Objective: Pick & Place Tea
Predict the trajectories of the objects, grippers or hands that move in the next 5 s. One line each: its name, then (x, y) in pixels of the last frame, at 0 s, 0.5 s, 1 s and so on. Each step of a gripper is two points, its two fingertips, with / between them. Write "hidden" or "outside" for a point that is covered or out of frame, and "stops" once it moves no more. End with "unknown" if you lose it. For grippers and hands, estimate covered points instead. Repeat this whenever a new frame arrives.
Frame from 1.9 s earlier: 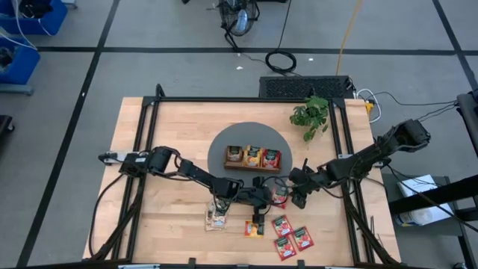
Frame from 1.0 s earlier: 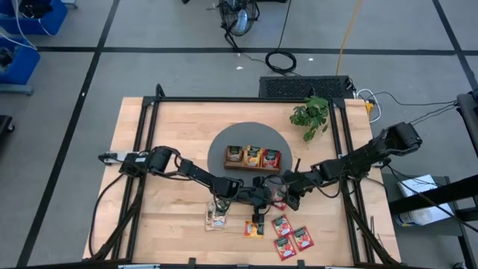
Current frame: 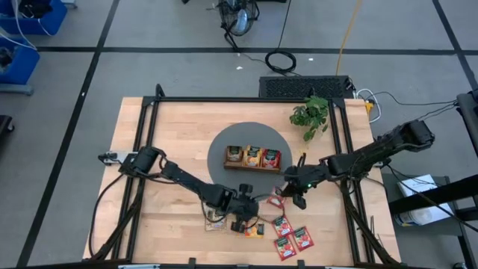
red tea packet: (277, 197) (275, 183) (272, 170) (271, 158) stops
yellow tea packet: (255, 229) (255, 229) (255, 229) (255, 229) (255, 229) (255, 229) (255, 229) (255, 229) (253, 211) (254, 203) (257, 209)
robot's left gripper: (254, 207)/(253, 213) (244, 208)/(242, 216) (242, 214)/(240, 222) (242, 214)/(240, 222) (243, 213)/(241, 221) (242, 213)/(240, 221) (244, 220)/(241, 228) (245, 214)/(243, 222) (247, 215)/(245, 223) stops
robot's right gripper: (280, 196)/(280, 196) (276, 166)/(276, 166) (273, 157)/(273, 157) (274, 159)/(274, 159) (270, 161)/(270, 156) (271, 156)/(272, 150) (265, 212)/(264, 210) (259, 240)/(259, 240) (259, 220)/(259, 220) (265, 204)/(265, 204) (264, 201)/(264, 201)

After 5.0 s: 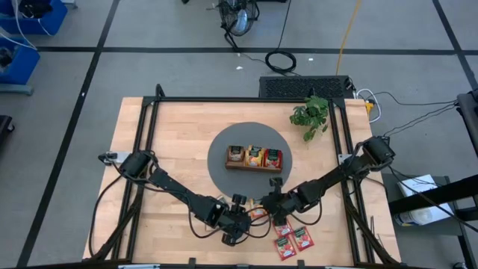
yellow tea packet: (257, 209) (262, 209) (262, 209) (263, 209) (263, 207) (263, 206) (263, 207) (260, 197) (256, 185) (254, 168) (254, 158)
robot's left gripper: (249, 217)/(247, 225) (256, 218)/(254, 226) (255, 222)/(255, 223) (255, 214)/(255, 215) (254, 212)/(254, 213) (253, 214)/(253, 214) (253, 214)/(253, 214) (254, 212)/(253, 215) (241, 210)/(240, 219) (226, 202)/(226, 208) (227, 200)/(227, 206)
robot's right gripper: (264, 201)/(264, 201) (264, 204)/(264, 204) (264, 206)/(264, 206) (266, 199)/(267, 193) (267, 197)/(267, 192) (268, 198)/(269, 193) (263, 204)/(263, 200) (264, 206)/(264, 206) (260, 196)/(260, 196) (255, 160)/(255, 160) (256, 155)/(256, 155)

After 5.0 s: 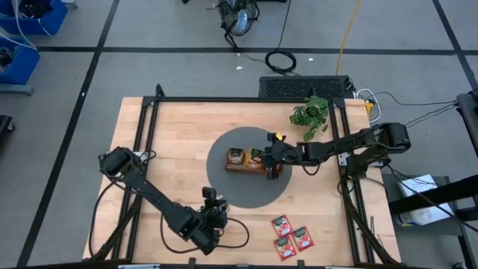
robot's left gripper: (227, 200)/(227, 206) (227, 199)/(228, 205) (227, 199)/(228, 205) (224, 201)/(224, 206) (220, 218)/(220, 224) (216, 223)/(217, 229) (217, 221)/(218, 227) (216, 218)/(217, 224) (215, 217)/(216, 223) (223, 219)/(223, 225) (223, 217)/(224, 223)
robot's right gripper: (256, 154)/(256, 154) (256, 160)/(256, 160) (254, 158)/(255, 153) (250, 178)/(250, 172) (242, 204)/(240, 197) (238, 206)/(236, 200) stops

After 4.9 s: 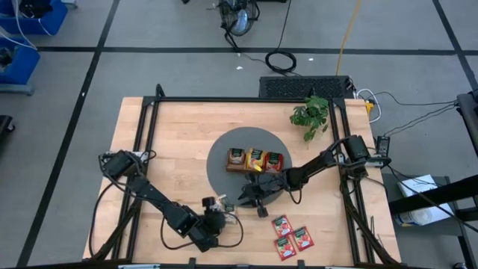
white and green tea packet: (227, 212) (228, 212) (228, 212) (228, 212) (230, 212) (235, 214) (235, 198) (234, 179) (234, 159) stops
robot's right gripper: (238, 204)/(237, 199) (241, 211)/(240, 206) (239, 207)/(239, 202) (233, 209)/(232, 204) (236, 211)/(235, 209) (236, 211)/(236, 211) (238, 193)/(238, 193) (236, 157)/(236, 157) (236, 158)/(236, 158) (233, 162)/(232, 156) (236, 157)/(236, 149)

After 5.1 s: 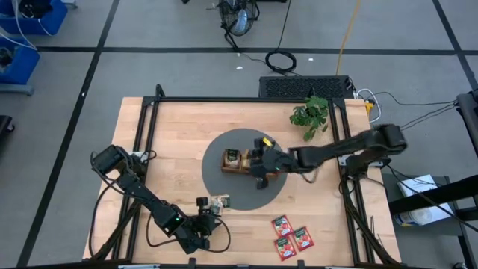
white and green tea packet: (220, 202) (220, 202) (220, 202) (220, 202) (216, 210) (213, 215) stops
red tea packet: (282, 226) (282, 226) (282, 226) (279, 227) (270, 225) (265, 217) (264, 217) (258, 220) stops
robot's left gripper: (222, 217)/(222, 224) (235, 224)/(234, 231) (258, 219)/(256, 225) (256, 221)/(254, 227) (259, 218)/(258, 224) (256, 212)/(256, 218) (257, 211)/(257, 217) (252, 209)/(253, 215) (247, 217)/(249, 227) (245, 207)/(249, 219) (244, 212)/(249, 222)
robot's right gripper: (242, 165)/(241, 157) (274, 206)/(274, 205) (289, 225)/(289, 225) (285, 228)/(285, 228) (273, 221)/(273, 221) (268, 220)/(268, 220) (269, 222)/(269, 222) (270, 220)/(270, 220) stops

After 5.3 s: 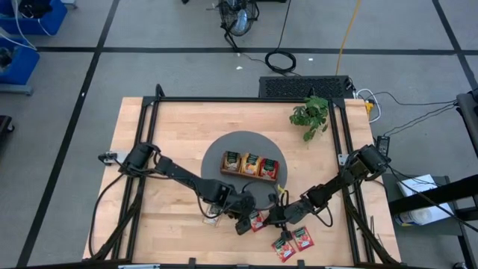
red tea packet: (256, 220) (257, 219) (257, 217) (257, 221) (254, 221) (253, 218) (255, 216) (256, 216) (256, 214) (255, 206) (266, 185)
robot's left gripper: (245, 214)/(249, 225) (246, 212)/(251, 223) (251, 210)/(255, 217) (256, 217)/(256, 218) (251, 216)/(251, 216) (251, 215)/(251, 216) (253, 213)/(253, 213) (254, 212)/(254, 212) (255, 211)/(255, 211) (253, 204)/(253, 213) (240, 207)/(240, 216)
robot's right gripper: (271, 217)/(271, 217) (268, 216)/(268, 216) (268, 216)/(268, 216) (266, 217)/(266, 217) (269, 228)/(268, 223) (262, 212)/(261, 204) (261, 212)/(259, 204) (260, 210)/(258, 203) (259, 209)/(259, 209) (259, 207)/(259, 207) (273, 175)/(273, 175)

